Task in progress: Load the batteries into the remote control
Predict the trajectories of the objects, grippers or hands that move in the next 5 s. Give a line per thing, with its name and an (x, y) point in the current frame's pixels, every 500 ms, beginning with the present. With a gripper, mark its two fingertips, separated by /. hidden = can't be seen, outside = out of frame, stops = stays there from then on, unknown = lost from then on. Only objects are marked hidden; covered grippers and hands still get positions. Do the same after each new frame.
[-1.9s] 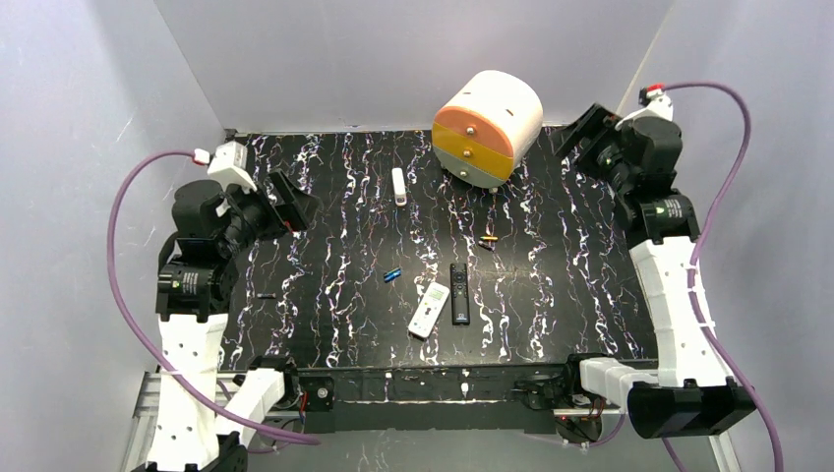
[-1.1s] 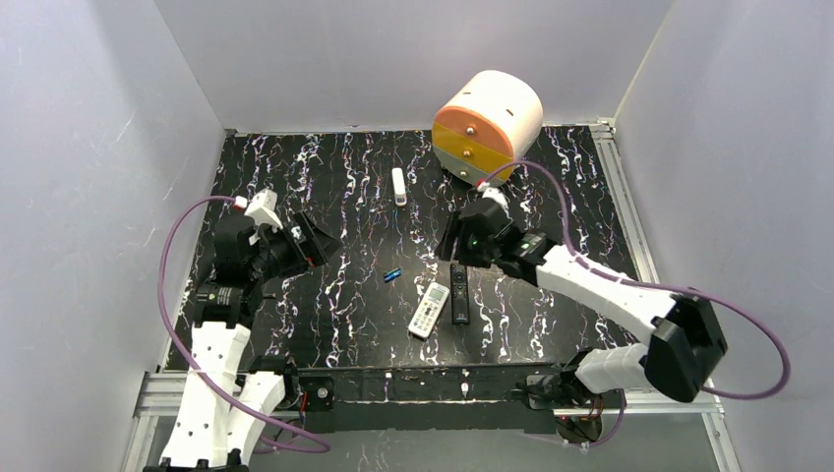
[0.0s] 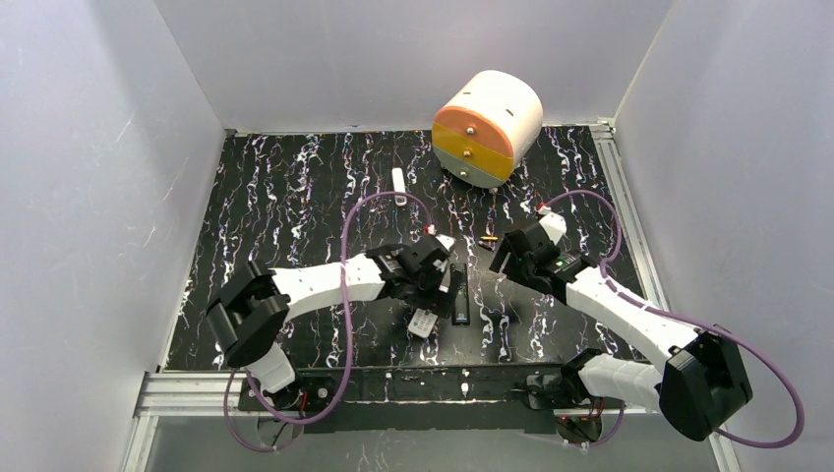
white remote control: (429, 310) (428, 309) (428, 307) (434, 271) (445, 217) (457, 193) (450, 183) (432, 184) (407, 214) (404, 237) (401, 245)
grey battery cover: hidden hidden hidden hidden hidden hidden hidden hidden (418, 228) (415, 245) (412, 252)
robot's left gripper: (420, 301)/(452, 312) (420, 307)/(445, 317) (424, 307)/(439, 313) (437, 259)/(452, 264) (450, 214)/(460, 215) (462, 196)/(468, 194) (460, 188)/(467, 186) (417, 189)/(438, 184) (386, 208)/(412, 199) (403, 236)/(411, 229) (401, 246)/(409, 238)
robot's right gripper: (495, 262)/(523, 275) (497, 270)/(524, 284) (496, 273)/(523, 288) (475, 249)/(502, 258) (453, 230)/(460, 226) (454, 218)/(451, 212) (441, 213)/(437, 211) (416, 217)/(423, 206) (414, 253)/(423, 235) (415, 263)/(422, 242) (416, 272)/(422, 250)

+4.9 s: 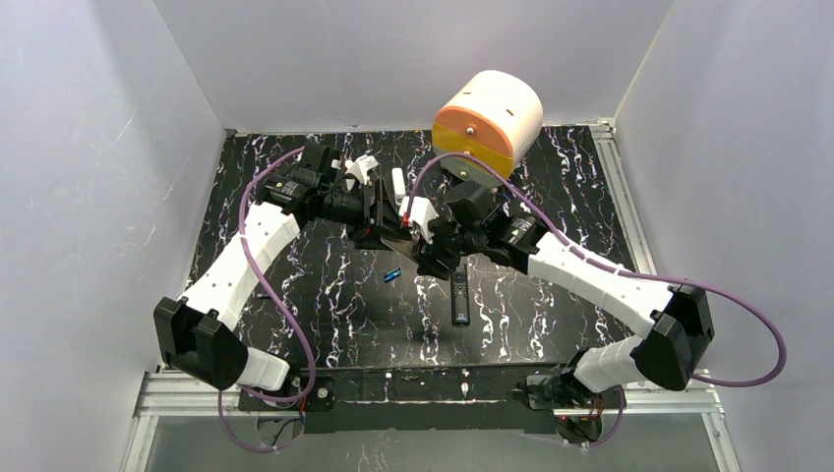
white remote control: (401, 244) (400, 251) (397, 263) (395, 281) (395, 291) (397, 295) (397, 296) (397, 296) (396, 294) (393, 290) (389, 287)
grey battery cover: (412, 250) (410, 257) (408, 269) (406, 284) (407, 293) (409, 297) (409, 299) (409, 298) (409, 293) (409, 284) (412, 278)
robot's left gripper: (400, 246)/(411, 237) (402, 248)/(405, 245) (392, 269)/(395, 267) (390, 291)/(393, 288) (391, 291)/(394, 289) (392, 297)/(395, 294) (392, 297)/(395, 295) (391, 297)/(395, 295) (390, 296)/(393, 294) (386, 294)/(390, 291) (380, 290)/(385, 287)
robot's right gripper: (417, 271)/(423, 249) (418, 274)/(423, 252) (416, 271)/(441, 246) (429, 271)/(458, 275) (413, 284)/(426, 288) (410, 287)/(420, 291) (410, 290)/(422, 294) (407, 289)/(420, 294) (408, 285)/(417, 293) (409, 280)/(416, 289) (417, 261)/(422, 270)

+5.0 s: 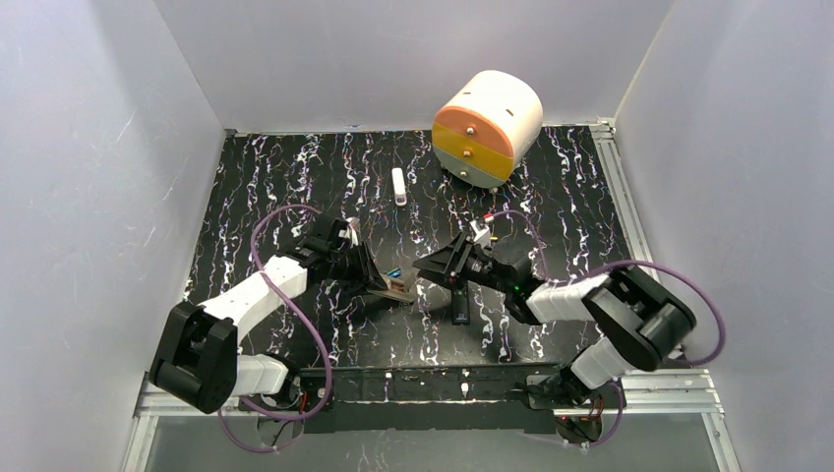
white remote control: (390, 287) (386, 286) (401, 271) (406, 269) (405, 270) (409, 245) (405, 237) (399, 236) (364, 240) (367, 250) (370, 253)
grey battery cover: (409, 276) (444, 295) (444, 295) hidden hidden (444, 295) stops
robot's left gripper: (380, 290)/(386, 287) (373, 290)/(379, 289) (391, 275)/(395, 276) (399, 272)/(400, 275) (399, 268)/(400, 280) (406, 232)/(410, 239) (408, 220)/(409, 222) (399, 214)/(402, 216) (359, 218)/(364, 219) (369, 230)/(375, 231) (373, 233)/(378, 234)
robot's right gripper: (415, 261)/(420, 271) (431, 270)/(446, 277) (425, 284)/(440, 266) (416, 305)/(414, 288) (416, 305)/(413, 297) (408, 280)/(407, 273) (402, 268)/(400, 264) (414, 249)/(421, 242) (461, 239)/(480, 245) (474, 245)/(494, 240) (474, 247)/(488, 238)

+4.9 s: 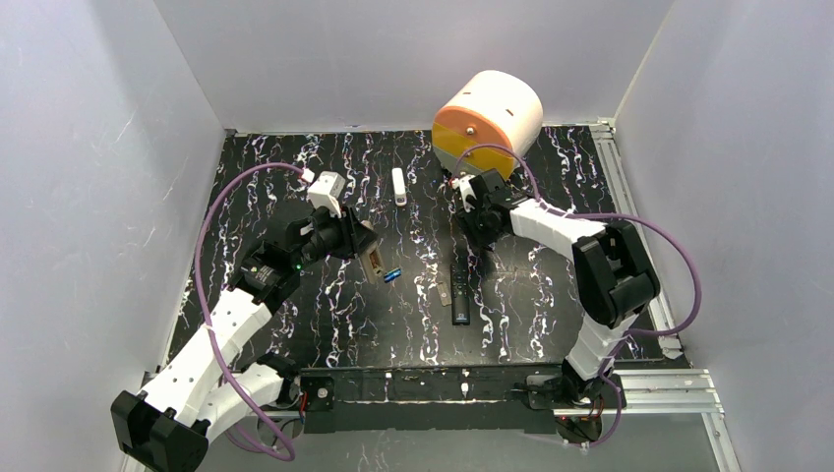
white remote control: (370, 253) (370, 253) (370, 253) (370, 253) (370, 253) (380, 252) (393, 251) (406, 251) stops
robot's left gripper: (373, 233)/(378, 234) (373, 233)/(379, 234) (374, 233)/(379, 234) (374, 233)/(379, 234) (374, 234)/(379, 234) (395, 238)/(399, 238) (413, 231)/(416, 228) stops
robot's right gripper: (471, 245)/(486, 236) (480, 249)/(489, 243) (478, 247)/(484, 244) (478, 248)/(486, 242) (478, 246)/(481, 245) (458, 211)/(461, 210) (429, 224)/(431, 222) (413, 239)/(416, 237) (409, 240)/(412, 237) (407, 245)/(412, 240) (404, 246)/(417, 235)

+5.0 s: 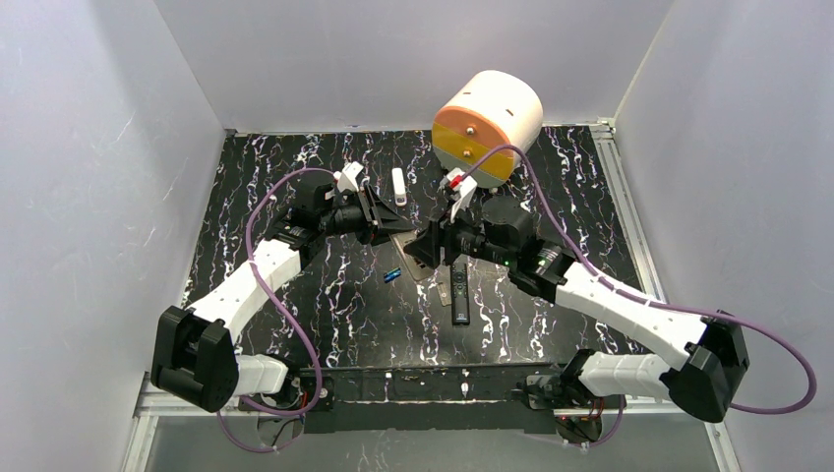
robot's right gripper: (404, 246)/(417, 235) (415, 229)/(443, 227) (435, 227)/(445, 249) (422, 229)/(427, 254) (416, 223)/(419, 249) (412, 225)/(414, 247) (409, 229)/(411, 246) (408, 231)/(410, 245) (408, 224)/(411, 244) (414, 236)/(423, 238) (411, 247)/(415, 246)

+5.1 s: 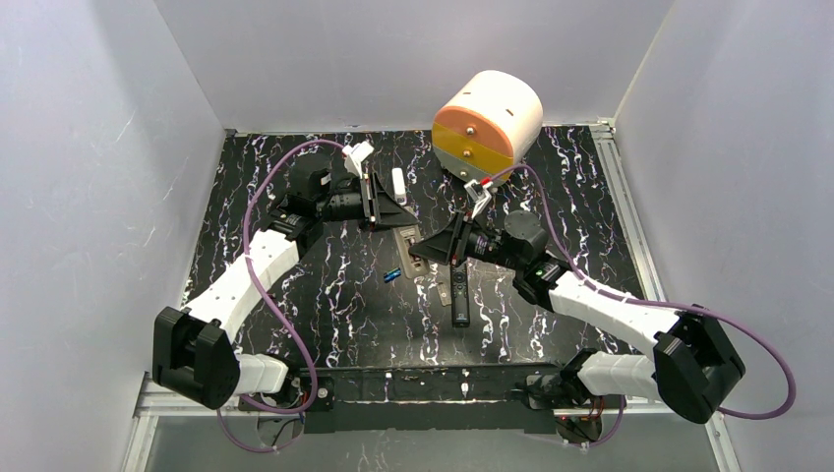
white remote control: (410, 245) (407, 245) (393, 252) (390, 259) (388, 262) stops
black battery: (414, 252) (411, 254) (397, 264) (394, 271) stops
robot's left gripper: (415, 223)/(417, 221) (412, 224)/(414, 224) (397, 236)/(399, 239) (394, 244)/(396, 247) stops
robot's right gripper: (410, 247)/(414, 246) (432, 232)/(442, 228) (480, 206)/(509, 208) (496, 229)/(519, 222) (490, 221)/(508, 227) (490, 236)/(506, 247) (487, 233)/(502, 244) (481, 214)/(506, 230) (476, 206)/(504, 211) (480, 197)/(497, 199) (477, 206)/(494, 206)

